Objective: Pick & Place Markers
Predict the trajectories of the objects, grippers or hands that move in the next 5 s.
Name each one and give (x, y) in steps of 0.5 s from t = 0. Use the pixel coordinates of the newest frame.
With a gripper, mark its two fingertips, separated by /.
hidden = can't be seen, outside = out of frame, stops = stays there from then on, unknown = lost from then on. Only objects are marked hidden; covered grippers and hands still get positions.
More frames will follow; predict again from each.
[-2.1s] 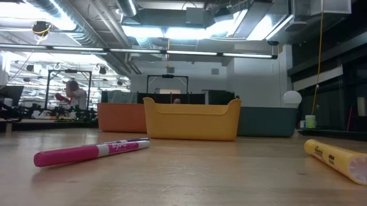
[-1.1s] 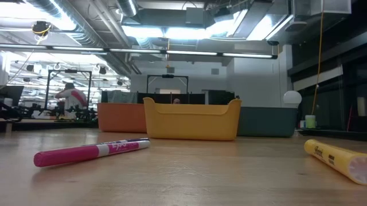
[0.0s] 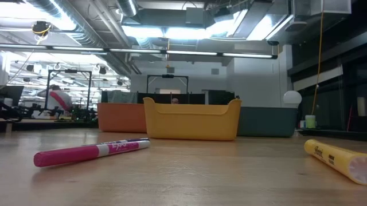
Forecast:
robot's left gripper: outside outside (8, 16)/(10, 13) outside outside outside outside outside outside outside outside

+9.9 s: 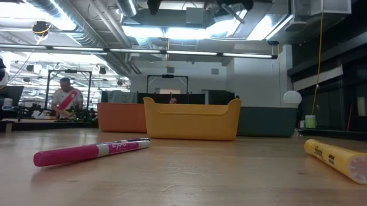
blue pen: (233, 14) (244, 26) (251, 50) (256, 74) (263, 90) (256, 101) hidden hidden hidden hidden hidden
robot's right gripper: (218, 4)/(218, 5) (233, 22)/(233, 23) (236, 44)/(236, 44) (243, 73)/(243, 73) (251, 87)/(251, 87) (245, 99)/(244, 99) (246, 109)/(246, 109) (246, 109)/(245, 109) (246, 109)/(245, 109) (248, 109)/(246, 109) (239, 91)/(239, 91)

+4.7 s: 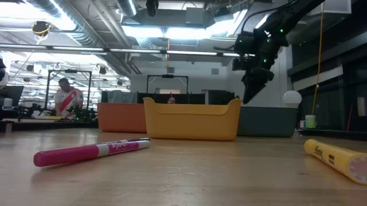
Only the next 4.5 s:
robot's right gripper: (245, 104)/(244, 104) (235, 82)/(235, 83) (233, 58)/(232, 58) (241, 16)/(241, 16) outside outside outside outside (358, 18)/(302, 32) (346, 80)/(295, 83)

